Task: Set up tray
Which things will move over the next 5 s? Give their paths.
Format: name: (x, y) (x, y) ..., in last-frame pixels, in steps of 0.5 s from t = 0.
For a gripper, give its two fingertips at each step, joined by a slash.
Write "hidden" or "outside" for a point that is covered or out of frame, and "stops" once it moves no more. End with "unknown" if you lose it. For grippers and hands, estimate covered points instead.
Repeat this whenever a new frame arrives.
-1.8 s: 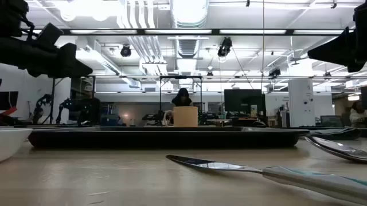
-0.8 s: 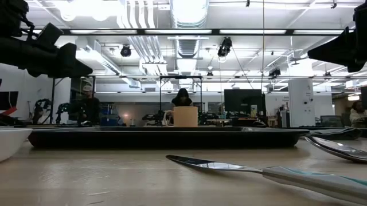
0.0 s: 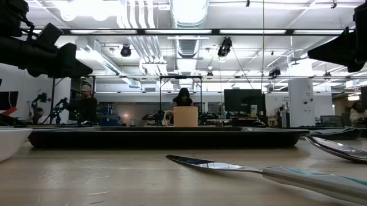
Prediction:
robot's left gripper: (88, 74)/(91, 74) (88, 74)/(91, 74) (88, 74)/(91, 74) (88, 74)/(91, 74) (88, 74)/(91, 74) (88, 74)/(91, 74) (88, 74)/(91, 74) (88, 74)/(92, 74) (88, 74)/(92, 73) (89, 72)/(92, 71) (91, 68)/(94, 65)
robot's right gripper: (307, 53)/(307, 55) (307, 53)/(307, 55) (307, 53)/(307, 55) (307, 53)/(307, 55) (307, 53)/(307, 55) (307, 53)/(307, 55) (307, 53)/(307, 55) (307, 53)/(307, 55) (307, 48)/(307, 50) (306, 35)/(306, 37) (306, 36)/(306, 38)

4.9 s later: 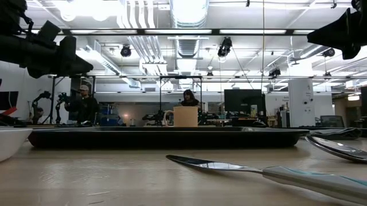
tan mug: (184, 117) (184, 117) (184, 117) (184, 117) (184, 117) (183, 117) (182, 117) (179, 116) (166, 107) (129, 97) (112, 112)
robot's left gripper: (89, 71)/(93, 70) (102, 40)/(105, 38) (142, 32)/(143, 33) (166, 66)/(167, 69) (179, 88)/(183, 89) (183, 98)/(191, 98) (184, 107)/(191, 108) (187, 109)/(187, 109) (177, 95)/(177, 95) (135, 82)/(135, 82) (117, 102)/(117, 102)
robot's right gripper: (306, 36)/(306, 38) (307, 38)/(306, 39) (307, 52)/(307, 53) (310, 52)/(308, 54) stops

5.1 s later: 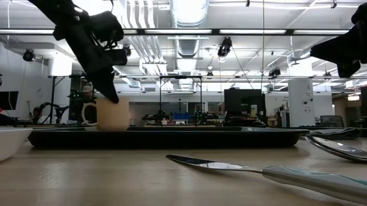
white plate: (9, 142) (9, 142) (9, 142) (9, 142) (9, 142) (32, 115) (76, 93) (147, 110) (191, 100) (182, 109) (174, 119)
robot's left gripper: (118, 102)/(118, 102) (120, 98)/(120, 98) (96, 61)/(84, 58) (57, 91)/(27, 92) (45, 136)/(8, 140) (35, 150)/(33, 150) (130, 67)/(130, 67) (165, 75)/(165, 75) (176, 85)/(176, 85) (160, 109)/(160, 109) (157, 111)/(157, 111)
robot's right gripper: (310, 51)/(309, 53) (311, 50)/(309, 53) (311, 50)/(310, 53) (311, 50)/(310, 53) (311, 50)/(310, 52) (312, 49)/(310, 52) (312, 49)/(310, 52) (312, 57)/(311, 59) (312, 61)/(310, 63) (311, 60)/(310, 62) (311, 58)/(310, 60)

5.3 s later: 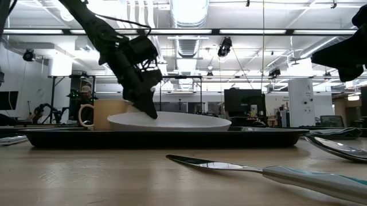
dark bowl: hidden hidden hidden hidden hidden hidden hidden hidden (307, 43) (212, 70) (183, 91)
robot's left gripper: (155, 117)/(155, 117) (156, 126)/(156, 126) (160, 114)/(162, 115) (159, 44)/(159, 40) outside (127, 1)/outside (126, 1)/outside outside outside outside outside
robot's right gripper: (311, 58)/(310, 60) (311, 58)/(310, 60) (312, 58)/(310, 60) (344, 3)/(337, 9) outside outside outside outside (284, 45)/(284, 45) (209, 81)/(209, 81) (176, 91)/(176, 91)

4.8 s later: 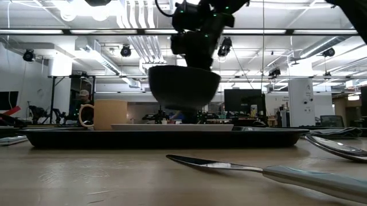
dark bowl: (184, 87) (180, 98) (176, 108) (175, 113) (175, 113) (175, 113) (175, 113) (173, 113) (172, 113) stops
robot's right gripper: (185, 90)/(185, 90) (176, 105)/(176, 105) (179, 111)/(179, 111) (181, 81)/(182, 84) (223, 95)/(224, 98) (245, 123)/(246, 124) (239, 126)/(239, 126) (238, 132)/(238, 132) (232, 133)/(232, 134) (233, 134)/(233, 135) (254, 107)/(255, 107)

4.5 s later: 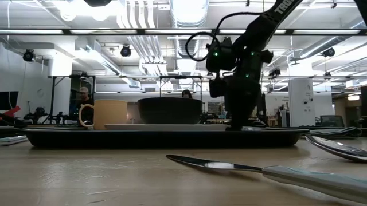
gray cloth napkin: (324, 133) (324, 133) (324, 133) (323, 133) (322, 133) (320, 133) (324, 124) (326, 100) (305, 56) (308, 21) (309, 9)
robot's right gripper: (233, 134)/(233, 135) (254, 107)/(255, 107) (272, 106)/(279, 105) (266, 118)/(274, 116) (266, 134)/(274, 132) (271, 135)/(271, 134) (285, 105)/(285, 105) (307, 71)/(307, 71) (284, 12)/(284, 12) outside outside

